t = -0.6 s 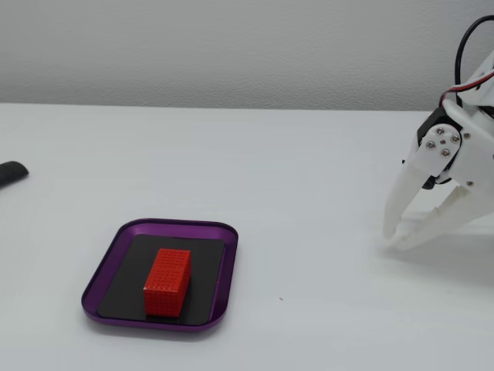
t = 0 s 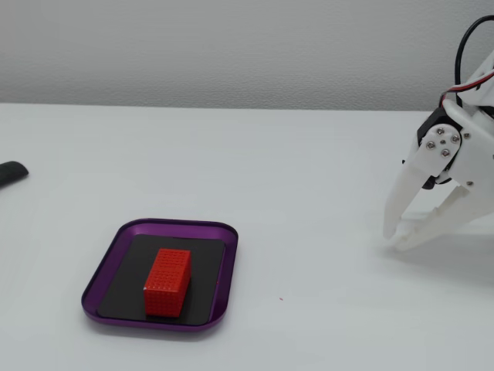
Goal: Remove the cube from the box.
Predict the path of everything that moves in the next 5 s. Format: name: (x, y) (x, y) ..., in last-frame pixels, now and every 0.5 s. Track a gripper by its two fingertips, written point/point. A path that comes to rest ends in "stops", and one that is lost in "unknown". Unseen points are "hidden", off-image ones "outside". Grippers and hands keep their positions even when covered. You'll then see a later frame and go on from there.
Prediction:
red block: (168, 283) (168, 283) (168, 283) (168, 283) (168, 283) (168, 283) (168, 283) (168, 283) (179, 283) (197, 240) (221, 110)
white gripper: (387, 237)/(398, 248) (365, 200)/(378, 215) (343, 164)/(358, 182) (292, 168)/(317, 187) (222, 199)/(263, 218) (152, 230)/(209, 248) (128, 252)/(204, 271) (139, 273)/(213, 289) (155, 282)/(210, 295) (175, 239)/(218, 250) (199, 107)/(246, 121)

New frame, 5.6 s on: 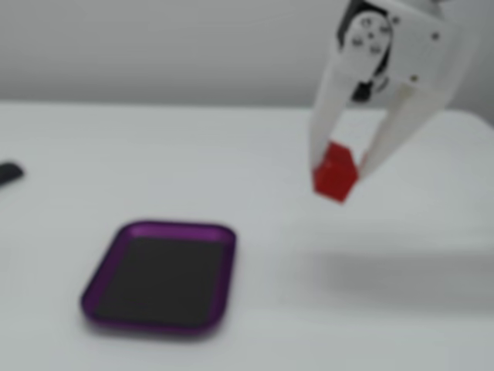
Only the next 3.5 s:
red block: (335, 172) (359, 239) (354, 254) (357, 252) (357, 252) (361, 252) (379, 251) (374, 252)
white gripper: (316, 169)/(360, 178) (341, 234)/(384, 244) (328, 232)/(375, 247) (328, 180)/(379, 210) (361, 117)/(403, 164) (366, 238)/(409, 262) (387, 236)/(400, 247) (387, 233)/(398, 244)

